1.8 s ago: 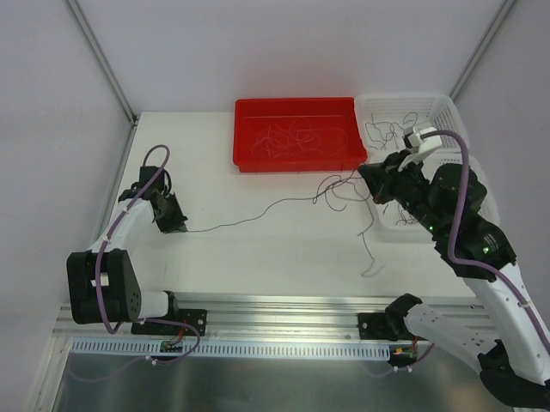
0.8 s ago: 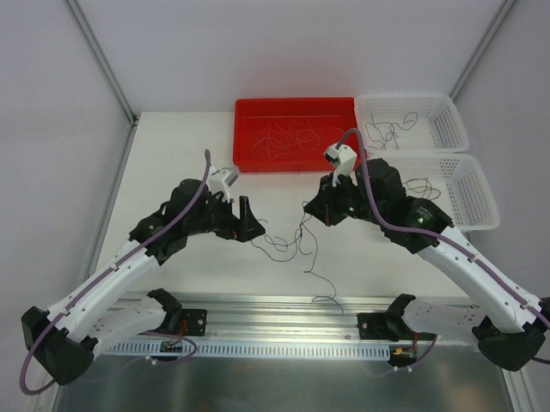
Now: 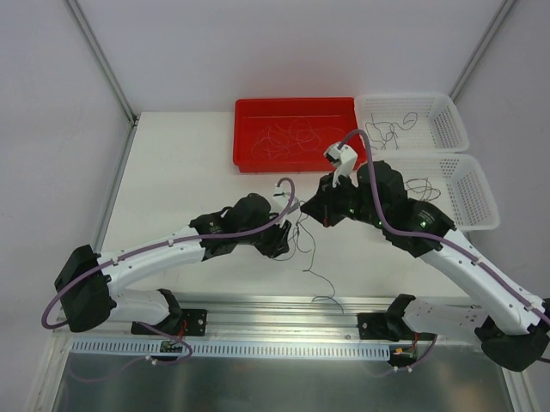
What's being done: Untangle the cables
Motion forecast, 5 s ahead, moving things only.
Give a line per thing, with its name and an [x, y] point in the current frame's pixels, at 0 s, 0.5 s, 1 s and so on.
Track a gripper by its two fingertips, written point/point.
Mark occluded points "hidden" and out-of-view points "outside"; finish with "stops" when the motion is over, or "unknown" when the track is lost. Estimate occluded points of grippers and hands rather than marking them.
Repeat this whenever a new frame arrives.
long thin dark cable: [313, 251] [315, 245] [309, 242] [298, 247] [300, 246] [303, 243] [318, 231] [362, 203] [357, 172] [395, 92] [411, 98]
short thin dark cable: [287, 239] [273, 234] [266, 235] [268, 230] [260, 220] [247, 206] [207, 197] [155, 216] [186, 227] [211, 244] [212, 244]
robot's left gripper: [284, 244]/[289, 249] [275, 234]/[276, 234] [275, 232]/[276, 233] [274, 232]/[275, 233] [274, 231]/[275, 231] [271, 228]/[272, 229] [182, 187]/[183, 187] [150, 197]/[151, 197] [193, 216]/[195, 215] [198, 224]/[225, 220] [194, 223]/[221, 219]
robot's right gripper: [302, 207]/[302, 207] [322, 205]/[330, 204] [308, 225]/[324, 220] [304, 241]/[321, 236] [290, 238]/[304, 229] [281, 231]/[281, 231] [359, 193]/[359, 193] [386, 164]/[386, 164] [384, 128]/[384, 128] [429, 38]/[429, 38] [444, 30]/[448, 31]

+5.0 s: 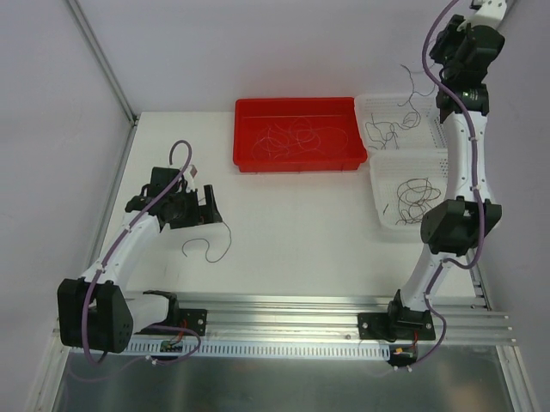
long thin dark cable: [412, 99] [402, 118] [395, 128] stops
short thin dark cable: [212, 244] [213, 242] [213, 242] [212, 246] [232, 243] [267, 225] [267, 227] [284, 220] [316, 199] [369, 131] [393, 125]
robot's left gripper: [194, 223]/[221, 219] [192, 223]/[219, 219] [180, 221]/[208, 214] [220, 242]/[238, 239] [249, 238]/[250, 238] [267, 223]/[268, 223] [273, 225]/[274, 225] [273, 224]/[274, 225] [252, 206]/[274, 223] [205, 205]/[235, 215] [181, 218]/[213, 222]
robot's right gripper: [441, 35]/[449, 37] [377, 111]/[404, 118] [270, 197]/[293, 193] [269, 229]/[293, 225] [294, 229]/[318, 227] [288, 216]/[313, 215] [279, 228]/[300, 215] [280, 222]/[283, 220] [312, 195]/[312, 195] [396, 101]/[396, 101] [420, 75]/[431, 80]

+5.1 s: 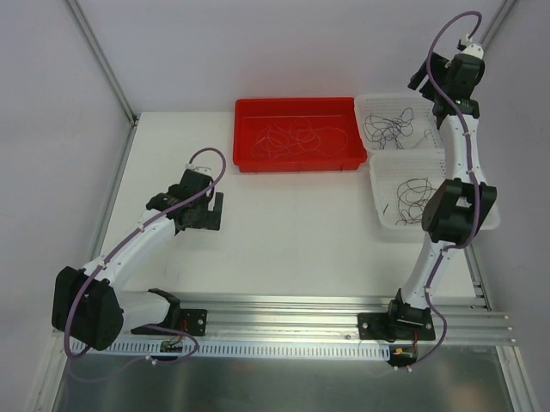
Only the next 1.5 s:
robot's left gripper: [181, 219]/[213, 223] [180, 216]/[212, 219] [158, 206]/[194, 205] [97, 245]/[133, 240]
robot's right gripper: [414, 79]/[437, 89] [423, 99]/[452, 112] [470, 173]/[516, 190] [469, 259]/[514, 271]

